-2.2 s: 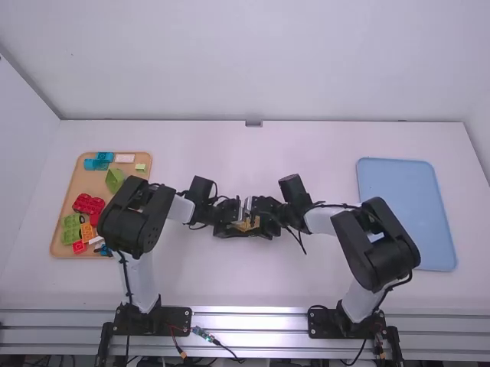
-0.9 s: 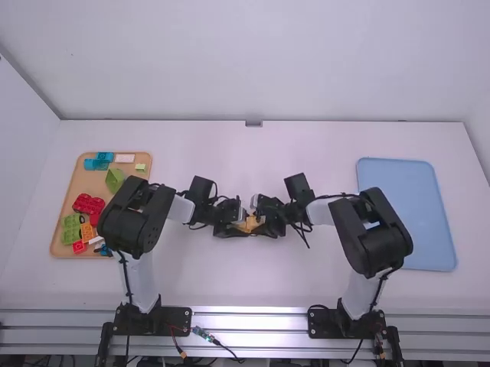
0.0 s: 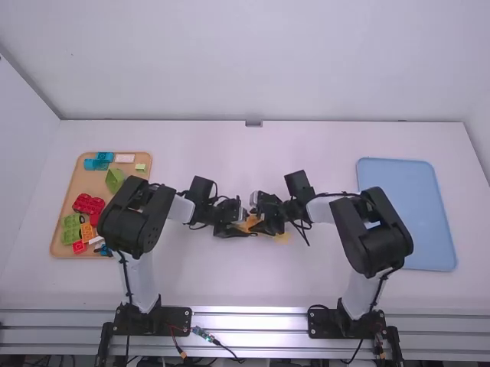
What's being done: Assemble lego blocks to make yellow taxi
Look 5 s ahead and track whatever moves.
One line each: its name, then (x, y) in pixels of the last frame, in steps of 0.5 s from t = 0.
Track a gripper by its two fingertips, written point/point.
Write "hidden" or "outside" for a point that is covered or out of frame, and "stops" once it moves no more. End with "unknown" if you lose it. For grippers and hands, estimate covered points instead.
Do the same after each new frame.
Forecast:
small yellow lego brick: (282, 236) (283, 235) (283, 235) (283, 235) (282, 233) (282, 230) (273, 225) (256, 223) (253, 222) stops
robot's right gripper: (250, 228)/(251, 212) (258, 231)/(261, 213) (267, 235)/(276, 208) (276, 236)/(285, 214) (278, 237)/(283, 221) (279, 232)/(282, 226) (270, 226)/(271, 219) (256, 227)/(256, 219) (253, 223)/(253, 216) (253, 226)/(252, 218) (250, 226)/(251, 215)

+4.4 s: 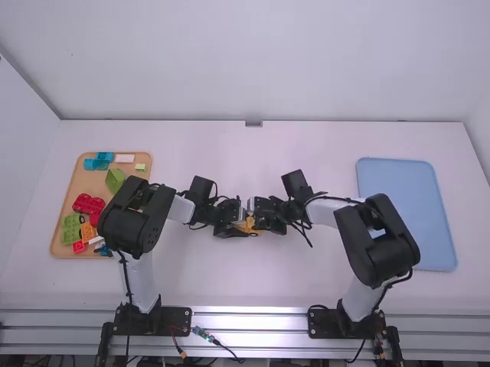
robot's left gripper: (249, 218)/(248, 234) (248, 217)/(247, 233) (248, 217)/(247, 233) (248, 217)/(247, 233) (248, 217)/(247, 233) (248, 217)/(247, 232) (248, 212)/(248, 228) (246, 207)/(248, 234) (235, 198)/(239, 224) (174, 163)/(195, 177) (97, 208)/(123, 194)
robot's right gripper: (253, 226)/(253, 218) (250, 225)/(251, 218) (248, 225)/(249, 206) (248, 217)/(248, 217) (249, 220)/(249, 220) (245, 218)/(245, 218) (268, 202)/(273, 190) (272, 210)/(289, 187) (270, 208)/(287, 185) (268, 194)/(287, 171) (266, 188)/(286, 165)

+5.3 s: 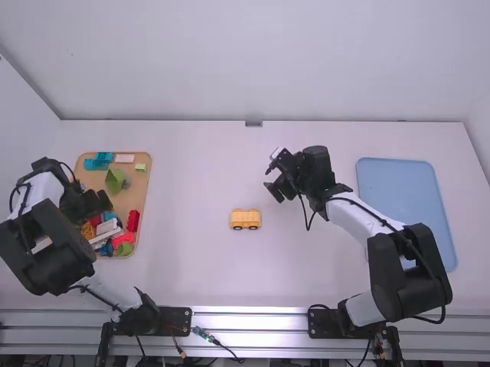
robot's left gripper: (82, 228)/(111, 211) (74, 237)/(96, 224) (80, 238)/(98, 227) (81, 238)/(101, 226) (77, 240)/(97, 227) (84, 232)/(99, 223) (83, 234)/(99, 224) (86, 234)/(102, 224) (78, 231)/(96, 218) (80, 238)/(92, 227) (86, 233)/(86, 233)

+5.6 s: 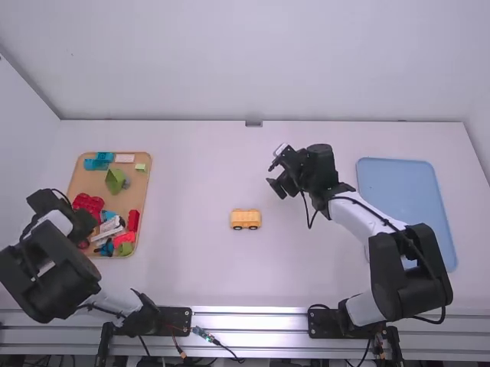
robot's left gripper: (87, 230)/(87, 230) (91, 227)/(91, 227) (80, 230)/(89, 222) (78, 234)/(92, 221) (79, 237)/(92, 225) (79, 237)/(93, 224) (81, 238)/(96, 226) (84, 238)/(98, 227) (87, 234)/(93, 229) (89, 233)/(95, 228) (98, 206)/(104, 203)

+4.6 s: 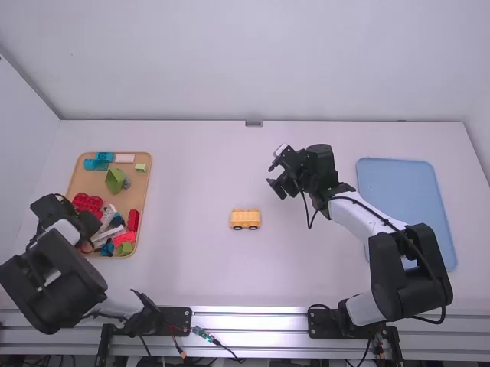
long orange-yellow lego brick: hidden hidden hidden (216, 171) (234, 168) (237, 167) (240, 166) (241, 166) (244, 165) (250, 161) hidden
robot's left gripper: (85, 230)/(91, 225) (110, 199)/(116, 196) (180, 175)/(185, 178) (214, 171)/(216, 177) (233, 168)/(234, 174) (232, 161)/(233, 166) (240, 165)/(240, 171) (241, 167)/(241, 172) (242, 161)/(242, 186) (238, 169)/(248, 180) (219, 160)/(236, 179)
robot's right gripper: (269, 179)/(289, 156) (261, 178)/(281, 157) (246, 186)/(254, 161) (240, 187)/(243, 160) (241, 180)/(243, 162) (241, 174)/(244, 156) (242, 168)/(245, 153) (243, 163)/(243, 159) (243, 161)/(244, 156) (256, 159)/(260, 156) (272, 177)/(277, 172)

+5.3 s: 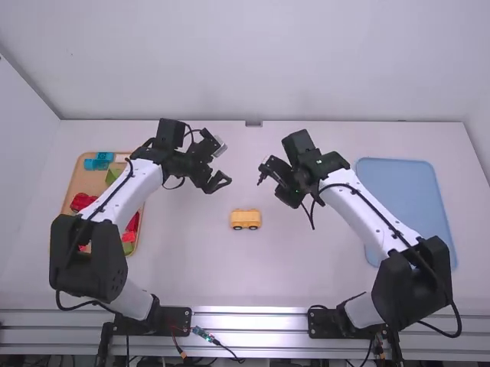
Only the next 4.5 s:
robot's left gripper: (213, 159)/(230, 180) (213, 159)/(229, 180) (211, 158)/(227, 180) (210, 157)/(227, 179) (210, 158)/(226, 180) (226, 176)/(231, 205) (233, 200)/(234, 231) (237, 202)/(239, 231) (240, 203)/(243, 231) (240, 203)/(243, 231)
robot's right gripper: (282, 194)/(285, 187) (286, 218)/(289, 212) (281, 218)/(282, 212) (282, 222)/(284, 214) (279, 225)/(284, 198) (279, 200)/(289, 171) (282, 224)/(291, 196) (285, 225)/(295, 198) (286, 225)/(293, 203) (285, 227)/(293, 204)

